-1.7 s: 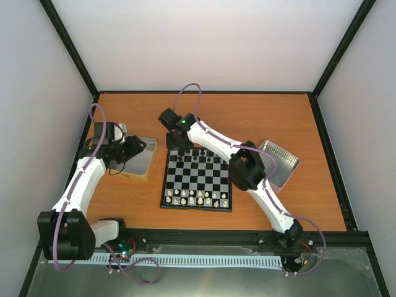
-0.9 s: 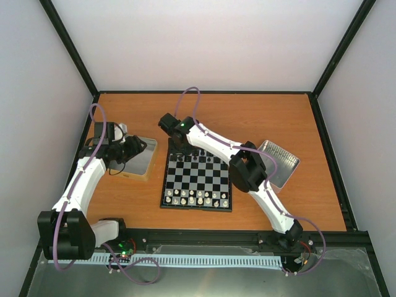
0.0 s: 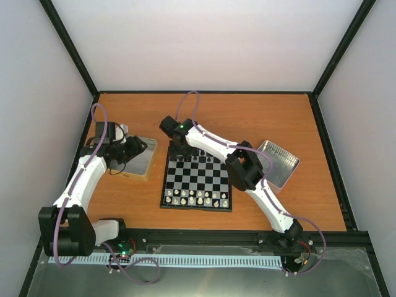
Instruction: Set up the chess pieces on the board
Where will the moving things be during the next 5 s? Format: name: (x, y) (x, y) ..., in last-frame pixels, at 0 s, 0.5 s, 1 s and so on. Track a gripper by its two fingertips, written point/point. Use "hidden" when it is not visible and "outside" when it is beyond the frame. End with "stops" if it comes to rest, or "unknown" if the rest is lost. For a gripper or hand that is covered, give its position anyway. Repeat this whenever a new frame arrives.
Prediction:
left gripper: (147, 145)/(144, 150) (148, 145)/(144, 150) (148, 145)/(144, 150) (153, 145)/(150, 149) (160, 146)/(158, 149) (163, 146)/(161, 149) (164, 147)/(162, 150) (163, 147)/(161, 150) (163, 142)/(161, 145) (163, 135)/(162, 138) (164, 131)/(162, 134)
right gripper: (179, 155)/(183, 155) (179, 154)/(183, 154) (179, 153)/(183, 153) (179, 148)/(182, 148) (178, 141)/(181, 142) (177, 140)/(181, 141) (177, 142)/(181, 143) (178, 142)/(182, 143) (192, 131)/(195, 131) (201, 126)/(204, 127) (203, 126)/(206, 127)

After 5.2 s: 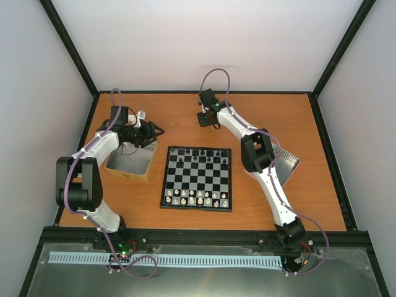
black chess piece: hidden hidden (174, 115) (171, 120) (171, 120) (173, 124) (176, 130) hidden (181, 152) stops
left gripper: (165, 131)/(163, 134) (166, 121)/(160, 129) (171, 115)/(167, 126) (171, 113)/(169, 122) (172, 116)/(171, 121) (174, 121)/(173, 125) (176, 130)/(175, 133) (183, 147)/(179, 148) (183, 151)/(179, 152) stops
right gripper: (202, 125)/(205, 126) (196, 119)/(197, 121) (175, 115)/(175, 117) (172, 120)/(172, 122) (172, 119)/(172, 123) (175, 122)/(176, 126) (184, 127)/(185, 131) (204, 127)/(206, 131) stops

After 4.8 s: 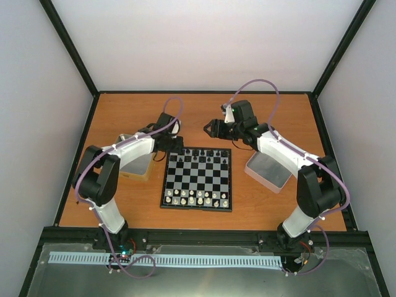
black chess piece: hidden (174, 150) (174, 150) (174, 150) (174, 150) (174, 150) (169, 139) (176, 132) (180, 130) stops
left gripper: (183, 151)/(178, 152) (178, 147)/(173, 148) (177, 147)/(172, 148) (177, 148)/(172, 149) (176, 148)/(173, 149) (176, 148)/(173, 149) (171, 137)/(168, 139) (177, 129)/(175, 133) (180, 126)/(179, 130) stops
right gripper: (204, 127)/(205, 131) (203, 128)/(204, 131) (202, 129)/(203, 132) (201, 130)/(202, 133) (200, 130)/(201, 134) (197, 131)/(198, 135) (184, 137)/(186, 141) (176, 129)/(177, 135) (179, 129)/(178, 134) (179, 128)/(179, 131) (178, 127)/(178, 130)

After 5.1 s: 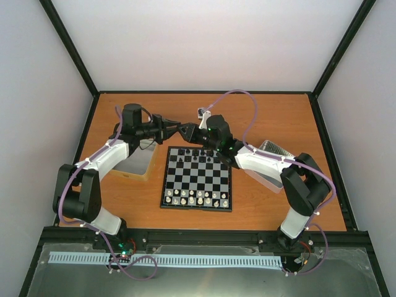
black chess piece: (179, 128) (179, 128) (178, 128) hidden (171, 153) stops
left gripper: (181, 124)/(179, 129) (181, 124)/(179, 129) (174, 126)/(170, 138) (144, 130)/(144, 140) (139, 139)/(141, 151) (137, 144)/(139, 156) (137, 144)/(139, 156) (137, 144)/(139, 156) (137, 144)/(139, 156) (133, 143)/(138, 152) (119, 142)/(135, 141)
right gripper: (178, 126)/(178, 129) (178, 127)/(178, 130) (177, 127)/(178, 131) (178, 146)/(181, 147) (172, 150)/(176, 152) (171, 153)/(175, 154) (171, 153)/(175, 153) (171, 153)/(175, 153) (170, 152)/(176, 152) (174, 150)/(180, 151) (190, 147)/(197, 149)

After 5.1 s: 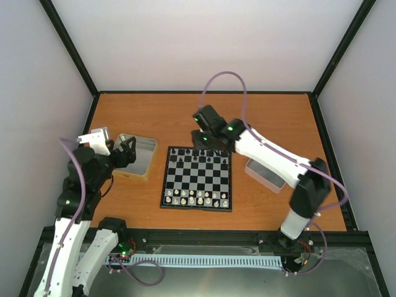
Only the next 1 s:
left gripper: (114, 142)/(134, 137) (93, 148)/(120, 147) (74, 153)/(104, 153)
right gripper: (195, 146)/(202, 148) (259, 153)/(277, 156) (296, 149)/(325, 152)

